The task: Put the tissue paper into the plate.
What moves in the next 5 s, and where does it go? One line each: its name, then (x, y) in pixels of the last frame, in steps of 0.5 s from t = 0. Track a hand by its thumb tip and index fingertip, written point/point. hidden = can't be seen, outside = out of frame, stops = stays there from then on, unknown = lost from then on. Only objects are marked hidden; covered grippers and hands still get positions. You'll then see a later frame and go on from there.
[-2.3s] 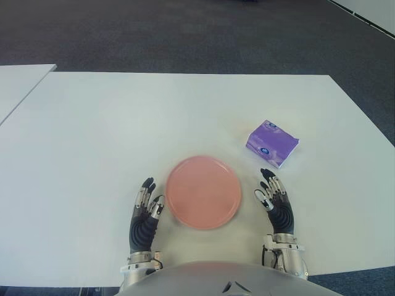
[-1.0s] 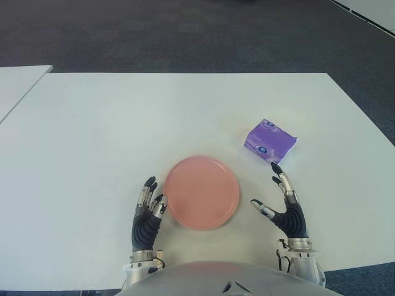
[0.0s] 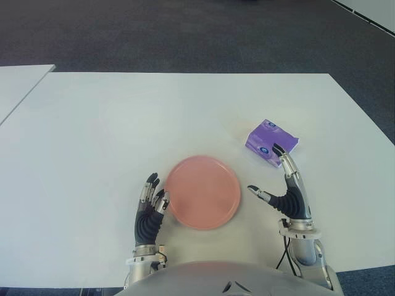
right robot hand: (248, 187)/(274, 144) (245, 170)/(271, 129) (246, 158)/(269, 121) (248, 152)/(267, 118) (246, 152)/(263, 119) (245, 152)/(261, 120) (245, 151)/(261, 120) (247, 150)/(263, 119) (249, 149)/(265, 118) (251, 148)/(268, 117) (252, 146)/(269, 115)

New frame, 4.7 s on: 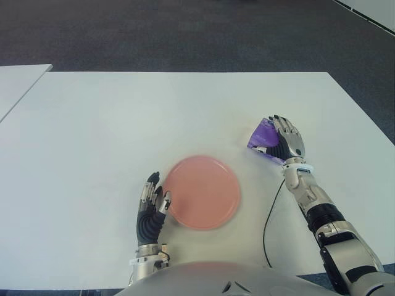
purple tissue pack: (273, 142) (274, 142) (274, 141) (273, 140) (271, 139) (270, 138) (270, 138) (268, 137) (265, 135) stops
right robot hand: (252, 148)/(269, 117) (252, 144)/(270, 114) (252, 145)/(268, 115) (251, 146)/(267, 117) (249, 148)/(265, 117) (248, 148)/(263, 117) (248, 147)/(263, 117) (246, 145)/(260, 116) (244, 143)/(257, 116) (242, 144)/(256, 116) (241, 145)/(254, 116)

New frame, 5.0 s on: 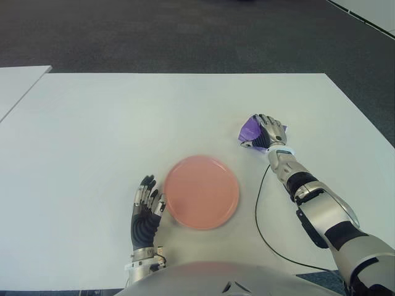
purple tissue pack: (262, 134) (261, 135) (261, 136) (259, 139) (256, 142) (246, 144) (233, 143) (223, 146) (216, 154) (203, 178) (200, 187)
right robot hand: (241, 145)/(254, 116) (240, 144)/(252, 117) (240, 144)/(251, 118) (239, 149)/(247, 121) (239, 155)/(243, 125) (232, 157)/(237, 125) (225, 160)/(228, 125) (218, 166)/(220, 128) (212, 178)/(213, 135) (206, 203)/(200, 156) (204, 211)/(196, 165)

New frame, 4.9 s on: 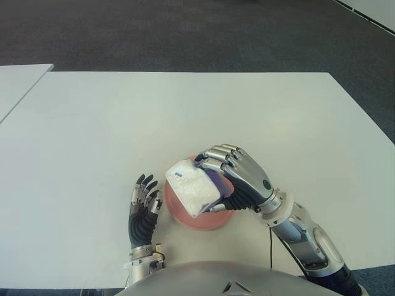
purple tissue pack: (200, 187) (201, 187) (201, 188) (202, 185) (202, 188) (204, 190) (208, 189) (211, 188) stops
right robot hand: (204, 211)/(196, 164) (204, 210)/(197, 166) (204, 209)/(197, 168) (204, 206)/(197, 166) (203, 210)/(192, 166) (203, 214)/(189, 166) (204, 214)/(191, 167) (206, 215)/(193, 167) (210, 201)/(201, 153) (220, 187)/(215, 141) (245, 165)/(244, 131)

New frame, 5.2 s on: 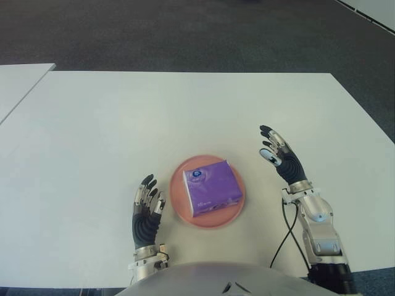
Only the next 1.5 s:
right robot hand: (260, 151)/(260, 127) (276, 171)/(274, 156) (288, 179)/(277, 160) (266, 178)/(266, 157)

